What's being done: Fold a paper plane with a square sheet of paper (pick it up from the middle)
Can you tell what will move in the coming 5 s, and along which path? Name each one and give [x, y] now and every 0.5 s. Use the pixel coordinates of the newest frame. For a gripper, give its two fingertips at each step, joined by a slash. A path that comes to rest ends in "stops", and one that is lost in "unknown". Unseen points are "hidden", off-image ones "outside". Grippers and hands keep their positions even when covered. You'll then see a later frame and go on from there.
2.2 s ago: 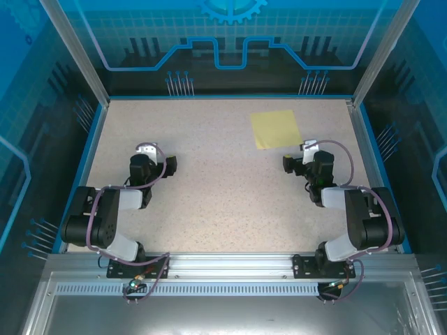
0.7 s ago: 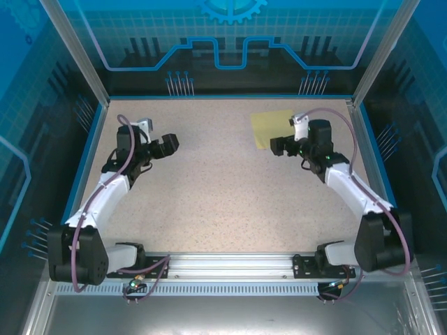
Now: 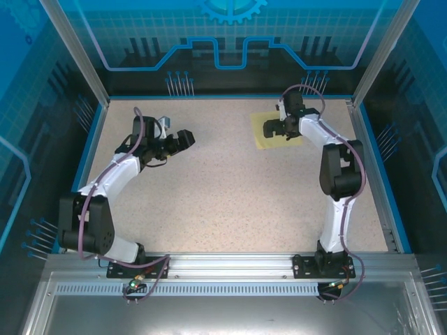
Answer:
yellow paper sheet: [276, 129] [276, 129] [276, 129] [272, 142] [268, 159] [265, 172] stops
robot's left gripper: [176, 149]/[193, 140] [184, 145]/[200, 136] [186, 144]/[202, 135] [187, 147]/[203, 137] [187, 146]/[203, 138] [185, 150]/[201, 142] [183, 154]/[200, 147] [183, 156]/[200, 150] stops
robot's right gripper: [268, 132]/[290, 131] [267, 131]/[288, 129] [267, 132]/[287, 131] [266, 136]/[286, 134] [260, 151]/[280, 149] [255, 182]/[276, 179] [249, 169]/[272, 171] [250, 172]/[272, 173] [251, 171]/[272, 173] stops

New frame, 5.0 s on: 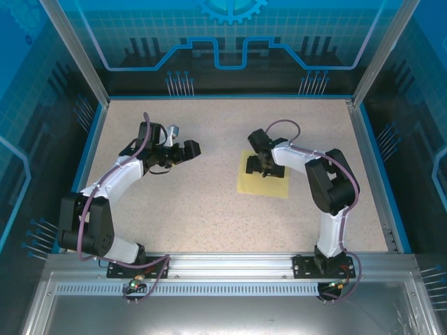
yellow paper sheet: [264, 174] [264, 172] [263, 172] [261, 172] [250, 176] [239, 180] [238, 184] [244, 189] stops
robot's left gripper: [183, 158]/[200, 152] [183, 159]/[200, 152] [184, 158]/[200, 152] [184, 160]/[200, 152] [175, 154]/[192, 146] [180, 160]/[196, 152] [202, 175]/[217, 169] [221, 187]/[236, 183] [231, 196]/[240, 195] [236, 200]/[242, 200] [237, 199]/[242, 200]
robot's right gripper: [254, 171]/[275, 173] [254, 170]/[274, 172] [258, 169]/[269, 171] [257, 166]/[263, 167] [229, 153]/[233, 155] [229, 176]/[233, 177] [243, 184]/[247, 185] [248, 189]/[251, 190] [247, 189]/[251, 190] [248, 189]/[253, 190] [252, 187]/[260, 188]

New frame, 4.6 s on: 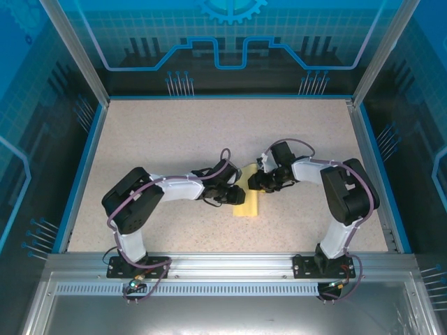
robot's left gripper: [236, 200]/[242, 200] [237, 199]/[242, 200] [238, 198]/[244, 199] [237, 191]/[245, 192] [231, 185]/[239, 186] [231, 185]/[239, 186] [231, 187]/[240, 187] [232, 187]/[240, 188] [232, 185]/[241, 186] [232, 186]/[241, 186] [236, 189]/[244, 189]
robot's right gripper: [248, 188]/[253, 189] [253, 188]/[261, 189] [254, 191]/[261, 192] [256, 193]/[263, 194] stops

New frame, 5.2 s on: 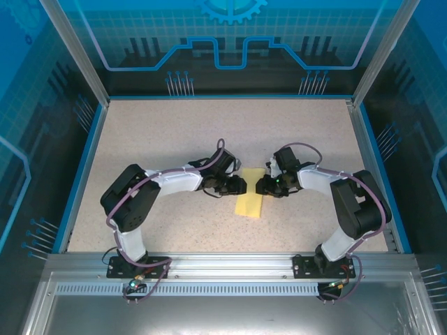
robot's right gripper: [257, 192]/[264, 193] [257, 192]/[264, 193] [257, 192]/[265, 193] [259, 192]/[264, 194] [257, 194]/[259, 195] [257, 195]/[260, 196] [256, 201]/[259, 202] [256, 206]/[259, 206] [257, 212]/[259, 212] [255, 212]/[257, 213] [256, 219]/[258, 219]

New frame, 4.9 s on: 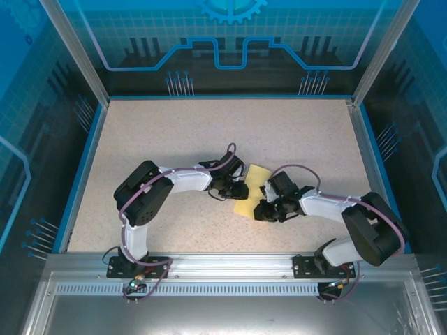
robot's right gripper: [255, 218]/[257, 218] [260, 207]/[262, 207] [259, 198]/[261, 199] [263, 198]/[265, 198] [258, 190]/[259, 190] [260, 188]/[261, 189] [263, 182]/[265, 183] [257, 181]/[259, 182] [260, 179]/[262, 180] [269, 174]/[270, 175] [256, 172]/[258, 172]

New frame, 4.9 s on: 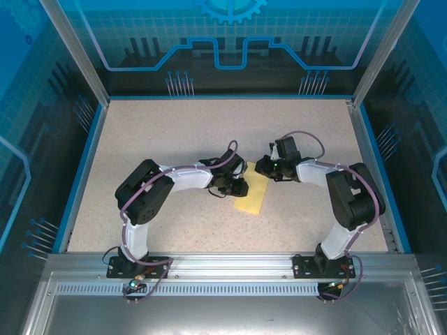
robot's left gripper: [239, 193]/[244, 193] [239, 193]/[244, 193] [239, 192]/[244, 192] [235, 192]/[240, 193] [236, 192]/[241, 193] [235, 192]/[241, 193] [236, 192]/[242, 193] [238, 200]/[243, 200] [242, 202]/[247, 202] stops
robot's right gripper: [256, 169]/[258, 170] [259, 171]/[261, 172] [264, 170]/[265, 171] [273, 168]/[275, 170] [258, 178]/[260, 179] [255, 199]/[257, 200] [256, 203]/[257, 204] [257, 203]/[258, 204] [255, 198]/[255, 198] [253, 207]/[253, 207] [253, 207]/[253, 207]

